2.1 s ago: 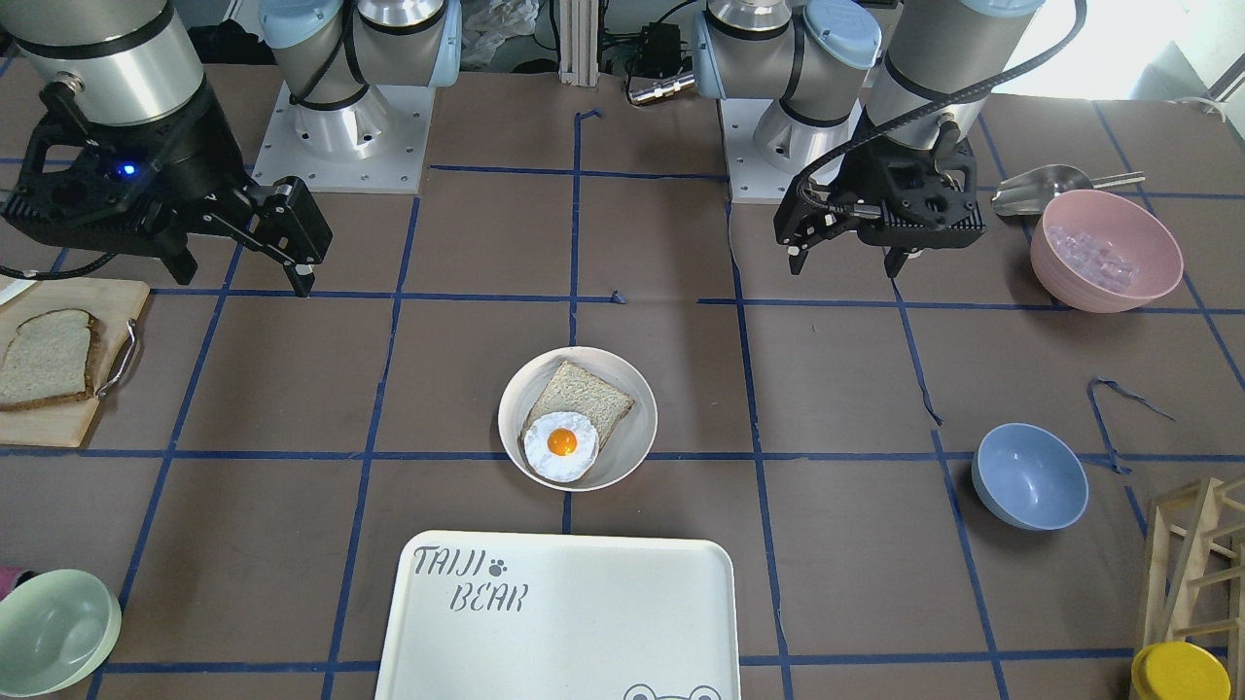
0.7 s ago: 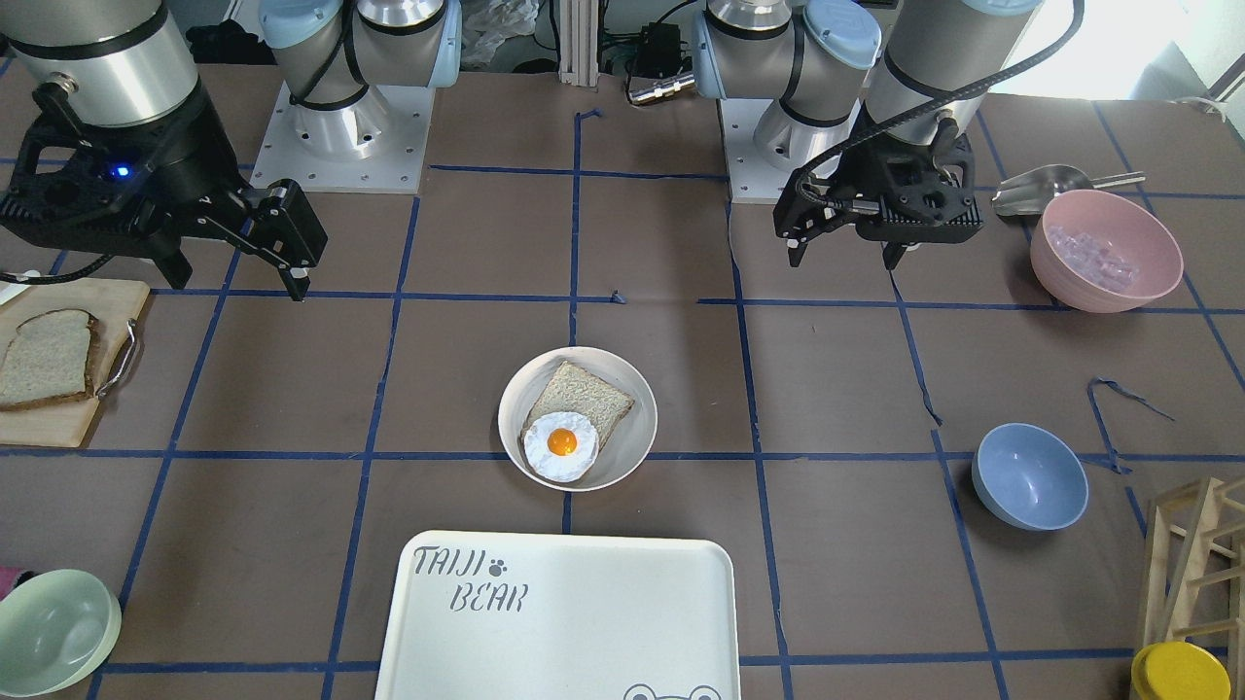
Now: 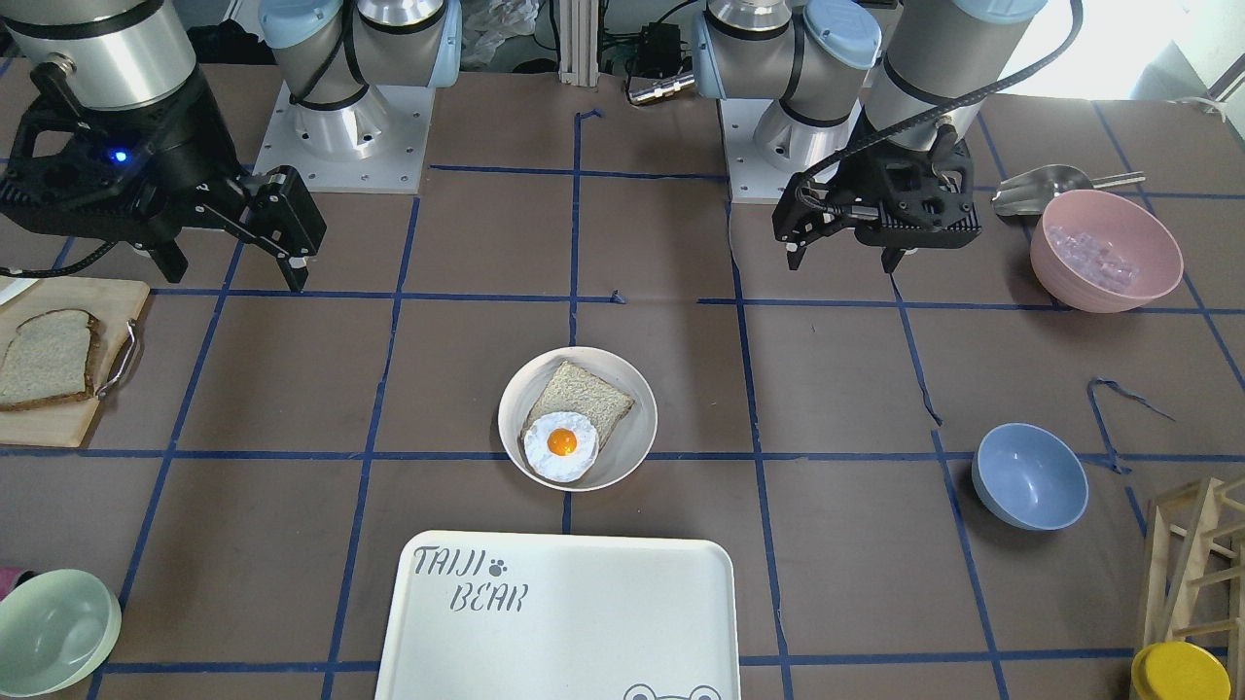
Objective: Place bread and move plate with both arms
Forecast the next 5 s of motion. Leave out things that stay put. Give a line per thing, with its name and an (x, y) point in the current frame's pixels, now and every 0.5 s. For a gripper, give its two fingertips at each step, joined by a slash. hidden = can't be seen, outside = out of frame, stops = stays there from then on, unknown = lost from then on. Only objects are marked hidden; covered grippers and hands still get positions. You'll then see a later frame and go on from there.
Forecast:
brown-crusted bread slice: (47, 358) (47, 358) (47, 358) (47, 358) (47, 358) (46, 358) (45, 359) (44, 359) (39, 361) (24, 367) (10, 372)
robot's right gripper: (296, 282)/(186, 274) (289, 285)/(178, 278) (156, 302)/(52, 288) (49, 307)/outside (79, 350)/(0, 330) (111, 362)/(36, 358) (107, 359)/(42, 359) (109, 358)/(52, 358) (92, 359)/(67, 360) (77, 359)/(69, 359) (35, 355)/(25, 355)

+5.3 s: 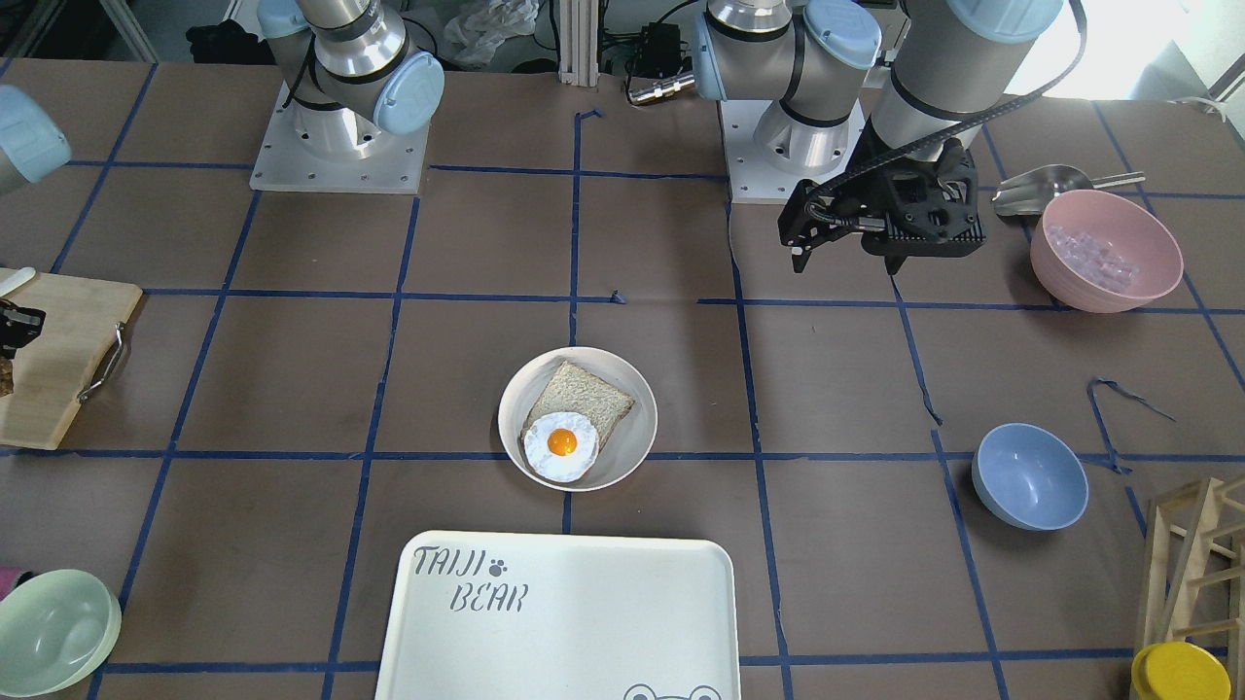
brown-crusted bread slice: (2, 375) (192, 394) (382, 413) (546, 429) (552, 427) (559, 424) (566, 421) (572, 420) stops
robot's left gripper: (884, 267)/(799, 266) (885, 267)/(801, 267) (886, 267)/(802, 266) (888, 266)/(803, 265) (888, 266)/(803, 265) (890, 265)/(805, 265) (890, 266)/(805, 265) (891, 267)/(806, 267) (896, 273)/(810, 273) (909, 301)/(825, 305) (843, 370)/(765, 369)
robot's right gripper: (11, 352)/(1, 352) (122, 373)/(112, 371) (433, 389)/(424, 387) (591, 409)/(584, 406) (608, 399)/(601, 395) (605, 399)/(598, 395) (605, 405)/(596, 400) (623, 426)/(571, 401) (475, 427)/(401, 409) (290, 365)/(188, 357) (308, 304)/(198, 299)

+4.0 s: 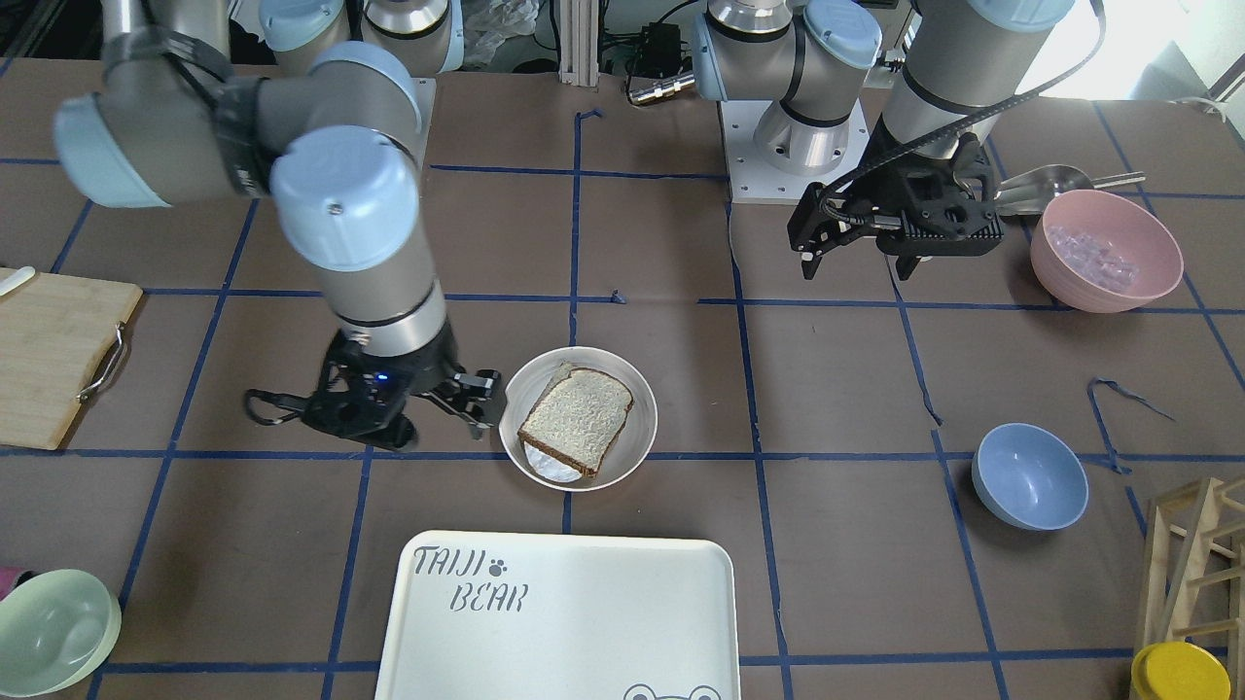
brown-crusted bread slice: (578, 418) (578, 418) (578, 418) (578, 418) (578, 419) (579, 420) (580, 422) (586, 442) (592, 461) (596, 488) (586, 556)
round white plate: (578, 418) (578, 418) (578, 418) (578, 418) (579, 419) (580, 420) (582, 422) (587, 440) (593, 459) (596, 484) (585, 550)
pale bread slice: (578, 406) (578, 406) (578, 406) (578, 406) (578, 408) (579, 410) (580, 412) (583, 432) (586, 452) (588, 478) (577, 545)
fried egg: (560, 445) (560, 445) (560, 445) (560, 445) (561, 447) (563, 449) (564, 451) (572, 475) (579, 499) (586, 519) hidden
robot's left gripper: (896, 273)/(810, 273) (909, 301)/(825, 305) (843, 370)/(765, 369) (767, 415)/(696, 411) (708, 429)/(645, 423) (682, 428)/(632, 423) (660, 429)/(649, 428) (659, 430)/(655, 429) (666, 438)/(662, 438) (686, 471)/(683, 471) (691, 546)/(687, 547)
robot's right gripper: (475, 427)/(401, 409) (290, 365)/(188, 357) (308, 304)/(198, 299) (320, 298)/(211, 295) (337, 299)/(231, 299) stops

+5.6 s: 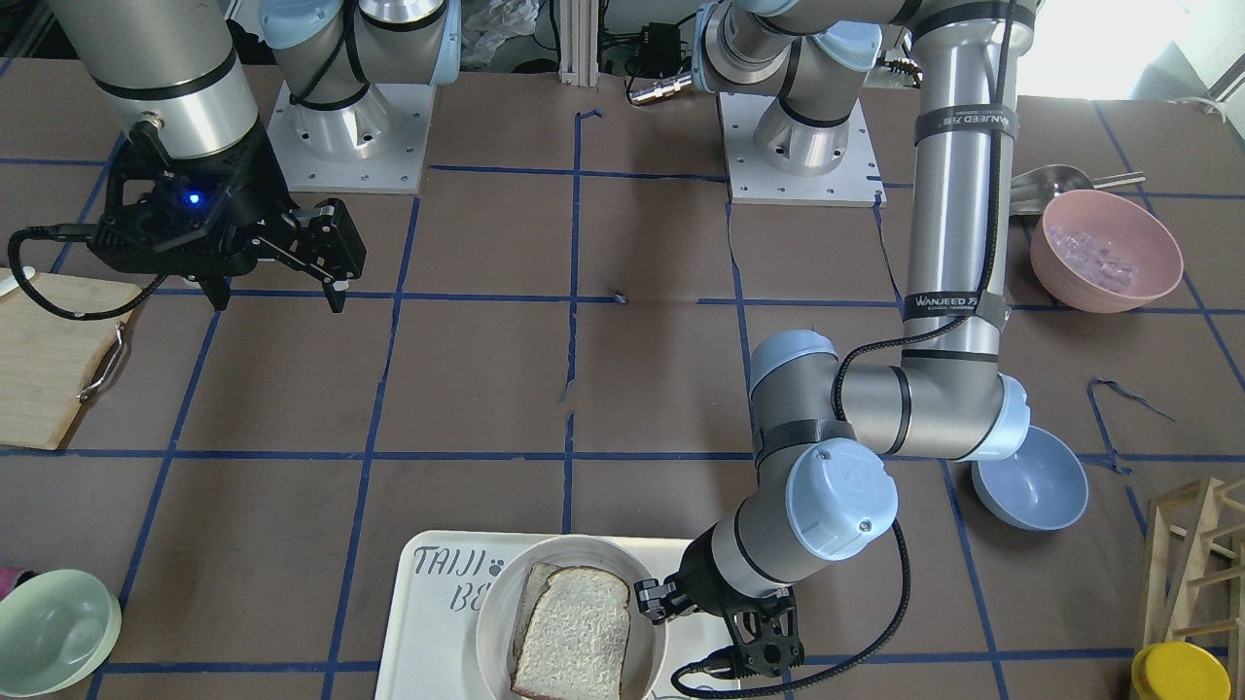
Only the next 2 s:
round white plate: (572, 626) (548, 633) stops
pale bread slice: (564, 622) (544, 632) stops
robot's left gripper: (662, 611)/(659, 611) (644, 609)/(612, 615) (724, 559)/(648, 569) (838, 438)/(753, 447) (866, 322)/(781, 329)
robot's right gripper: (336, 303)/(231, 301) (334, 304)/(229, 301) (335, 304)/(230, 301) (333, 302)/(227, 300) (329, 279)/(220, 277)

